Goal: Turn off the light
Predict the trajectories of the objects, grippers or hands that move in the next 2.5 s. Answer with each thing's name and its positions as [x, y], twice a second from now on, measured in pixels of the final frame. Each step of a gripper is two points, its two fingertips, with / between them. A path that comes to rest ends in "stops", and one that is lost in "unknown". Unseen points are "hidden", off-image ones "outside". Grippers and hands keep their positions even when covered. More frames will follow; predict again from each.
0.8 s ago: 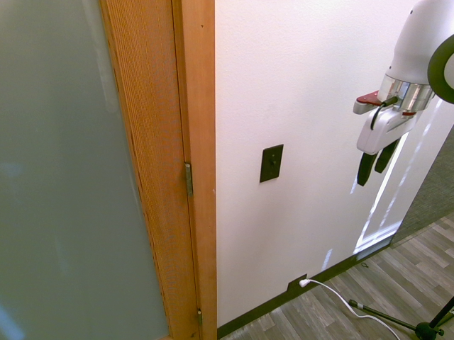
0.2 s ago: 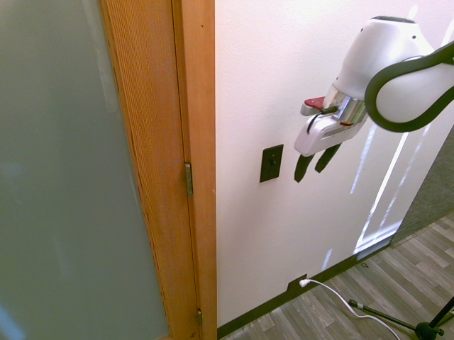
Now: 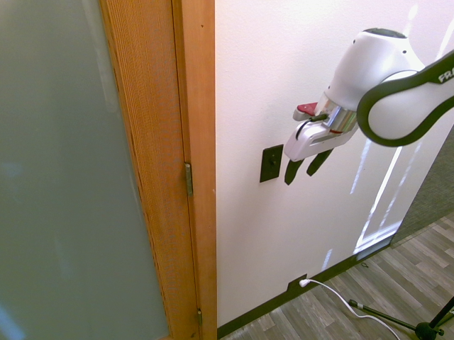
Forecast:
robot gripper: [287, 184]/[309, 176] [279, 177]/[301, 172] [272, 172]/[294, 169] [271, 171]/[286, 169] [270, 171]/[279, 169] [270, 170]/[273, 169]

